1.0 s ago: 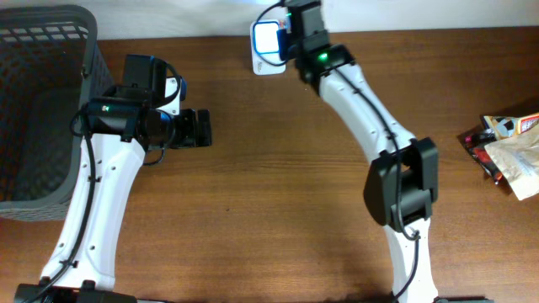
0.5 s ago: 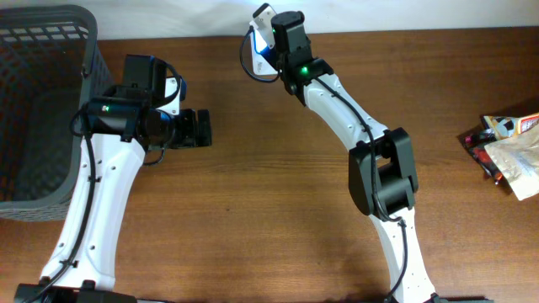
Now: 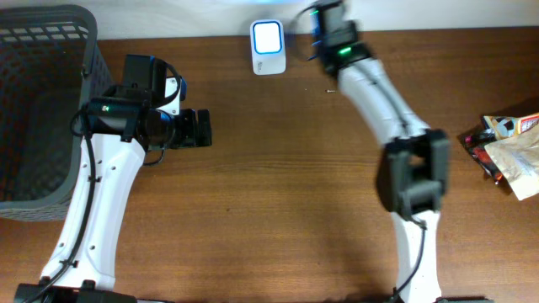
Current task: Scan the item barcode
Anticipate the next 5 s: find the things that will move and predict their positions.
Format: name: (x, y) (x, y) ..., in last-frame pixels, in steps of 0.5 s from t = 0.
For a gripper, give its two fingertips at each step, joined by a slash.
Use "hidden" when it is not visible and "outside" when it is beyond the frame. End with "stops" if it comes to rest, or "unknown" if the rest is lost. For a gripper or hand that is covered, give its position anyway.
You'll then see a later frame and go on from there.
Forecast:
left gripper: (205, 112)/(207, 143) (205, 112)/(207, 143) (205, 112)/(207, 143) (205, 112)/(207, 143) (205, 112)/(207, 143) (205, 112)/(207, 143) (205, 112)/(207, 143) (205, 112)/(207, 143) (205, 112)/(207, 143) (205, 112)/(207, 143) (194, 158)/(197, 192)
right gripper: outside outside outside (472, 145)/(497, 122) (428, 164)/(464, 147) (384, 183)/(431, 172) (371, 182)/(421, 171) (381, 180)/(431, 177) stops

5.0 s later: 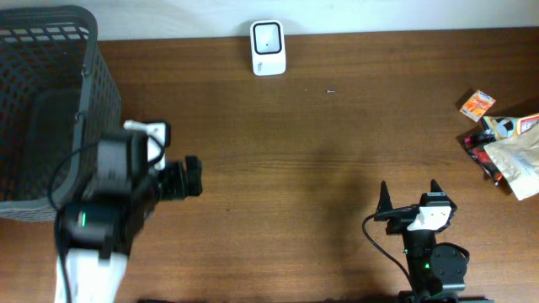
left gripper: (194, 158)/(197, 192) (139, 187)/(191, 188) (136, 180)/(190, 183) (139, 187)/(189, 188) (138, 190)/(188, 189) (135, 190)/(185, 189) (128, 193)/(178, 188) (124, 194)/(174, 187) stops

